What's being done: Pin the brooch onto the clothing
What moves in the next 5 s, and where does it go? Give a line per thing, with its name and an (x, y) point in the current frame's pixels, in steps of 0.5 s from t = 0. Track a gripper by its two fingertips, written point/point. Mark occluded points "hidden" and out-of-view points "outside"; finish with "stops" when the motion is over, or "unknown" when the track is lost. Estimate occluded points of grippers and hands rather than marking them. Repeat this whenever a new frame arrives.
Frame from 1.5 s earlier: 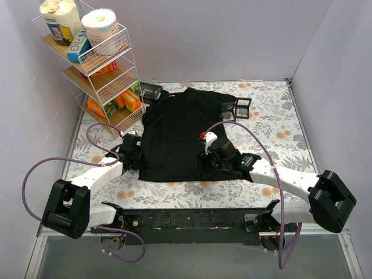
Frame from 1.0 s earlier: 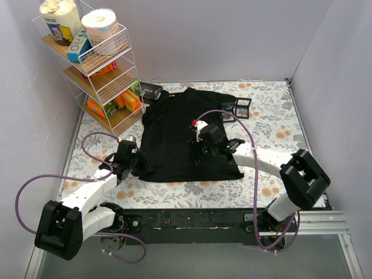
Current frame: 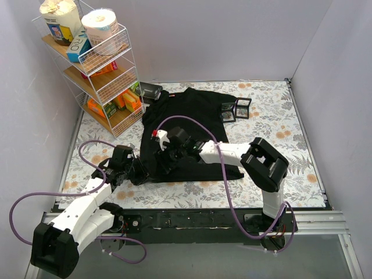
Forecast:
black T-shirt: (187, 137) (187, 139) (186, 140) (186, 142) (186, 142) (186, 142) (186, 142) (187, 143) stops
robot's left gripper: (156, 178)/(156, 178) (150, 180)/(152, 179) (144, 169)/(150, 166) (146, 167)/(153, 163) (150, 168)/(157, 163) (156, 160)/(162, 156) (158, 158)/(164, 155) (157, 159)/(163, 155) (156, 160)/(162, 156) (152, 136)/(168, 131) (160, 131)/(175, 129)
robot's right gripper: (156, 172)/(162, 166) (158, 186)/(163, 180) (154, 198)/(159, 193) (153, 199)/(160, 195) (151, 201)/(159, 198) (166, 176)/(174, 170) (184, 183)/(191, 178) (190, 189)/(197, 186) (189, 197)/(197, 194) (205, 139)/(218, 136) (220, 124)/(230, 124)

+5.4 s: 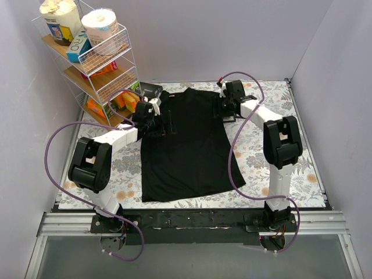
black T-shirt: (188, 145) (188, 145) (191, 143) (197, 141) (201, 140) stops
round brooch: (228, 116) (228, 116) hidden hidden (255, 119) (255, 119) (255, 119) hidden hidden hidden hidden
small black hinged display box: (228, 113) (228, 113) (233, 113) (242, 113) (251, 115) (255, 115) (255, 115) hidden hidden hidden hidden
small black hinged display box: (243, 108) (243, 108) (248, 108) (256, 107) (264, 107) (267, 107) stops
robot's left gripper: (161, 133)/(177, 131) (159, 130)/(175, 129) (157, 125)/(173, 125) (156, 124)/(172, 124) (155, 123)/(171, 123) (165, 114)/(172, 114) (167, 114)/(172, 114) (166, 111)/(170, 112) (164, 109)/(166, 109) (167, 110)/(169, 110) (168, 111)/(168, 111)
robot's right gripper: (210, 115)/(219, 114) (206, 113)/(215, 113) (213, 111)/(222, 112) (226, 110)/(235, 112) (234, 112)/(243, 113) (225, 112)/(234, 112) (222, 114)/(231, 114) (223, 123)/(232, 123) (222, 129)/(231, 128) stops

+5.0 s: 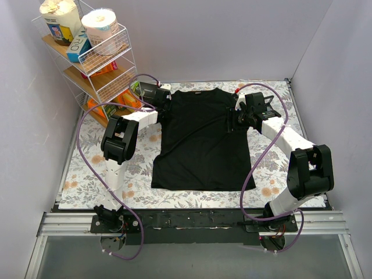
robot's left gripper: (168, 111)/(168, 111) (162, 106)/(162, 106) (151, 119)/(151, 119) (142, 122)/(152, 120) (144, 112)/(162, 111) (152, 108)/(169, 108) stops
robot's right gripper: (222, 129)/(230, 129) (222, 130)/(231, 129) (222, 132)/(231, 131) (223, 129)/(232, 128) (228, 125)/(240, 124) (242, 115)/(254, 116) (255, 117)/(265, 118) (251, 116)/(261, 117) (252, 114)/(262, 115) (250, 116)/(260, 116) (249, 113)/(259, 114)

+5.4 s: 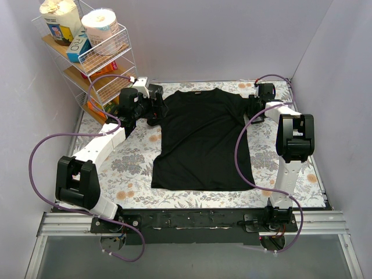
round brooch: hidden hidden hidden (227, 124) (213, 133) (202, 140) (196, 164) (193, 178) stops
robot's left gripper: (151, 107)/(168, 108) (151, 107)/(168, 108) (151, 107)/(168, 108) (157, 107)/(173, 109) (175, 122)/(183, 131) (187, 133)/(191, 148) (191, 131)/(195, 149) (193, 134)/(198, 153) (169, 121)/(180, 134) stops
robot's right gripper: (250, 113)/(258, 113) (249, 115)/(257, 116) (249, 112)/(257, 113) (218, 123)/(226, 122) (206, 132)/(212, 131) (199, 130)/(204, 131) (195, 137)/(198, 138) (198, 148)/(201, 149) (195, 170)/(202, 166) (192, 174)/(196, 171) (192, 174)/(194, 173)

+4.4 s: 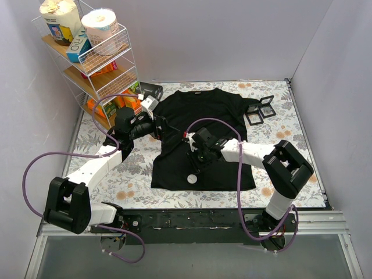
robot's left gripper: (168, 122)/(180, 131) (168, 123)/(180, 131) (168, 124)/(179, 130) (168, 142)/(178, 143) (178, 166)/(186, 164) (181, 175)/(187, 173) (184, 176)/(188, 175) (190, 175)/(193, 175) (191, 173)/(194, 173) (190, 173)/(191, 173) (191, 172)/(191, 172)
robot's right gripper: (193, 173)/(197, 170) (192, 175)/(195, 172) (193, 173)/(193, 173) (193, 167)/(193, 167) (197, 174)/(199, 173) (194, 175)/(198, 173) (194, 177)/(198, 175) (199, 166)/(204, 165) (205, 170)/(210, 169) (208, 171)/(213, 169) (209, 172)/(214, 171)

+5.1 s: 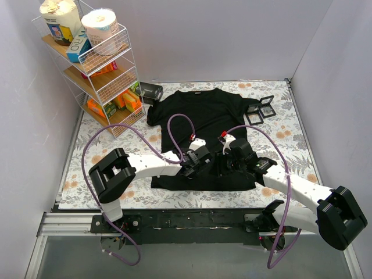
round brooch: (191, 174) (191, 173) (193, 171) (191, 180) (189, 184) (188, 185) (189, 185) (189, 184) (188, 184) (188, 181) (189, 179)
robot's left gripper: (190, 172)/(190, 172) (190, 170)/(190, 170) (194, 169)/(194, 169) (194, 170)/(194, 170) (194, 170)/(194, 170) (179, 184)/(188, 184) (185, 182)/(190, 182) (184, 185)/(188, 184) stops
robot's right gripper: (209, 172)/(214, 171) (207, 174)/(212, 172) (197, 172)/(201, 170) (195, 170)/(198, 169) (198, 169)/(198, 169) (197, 185)/(201, 184) (194, 185)/(197, 184) (192, 186)/(195, 186) (190, 185)/(193, 185) (191, 181)/(194, 180) (189, 178)/(193, 177)

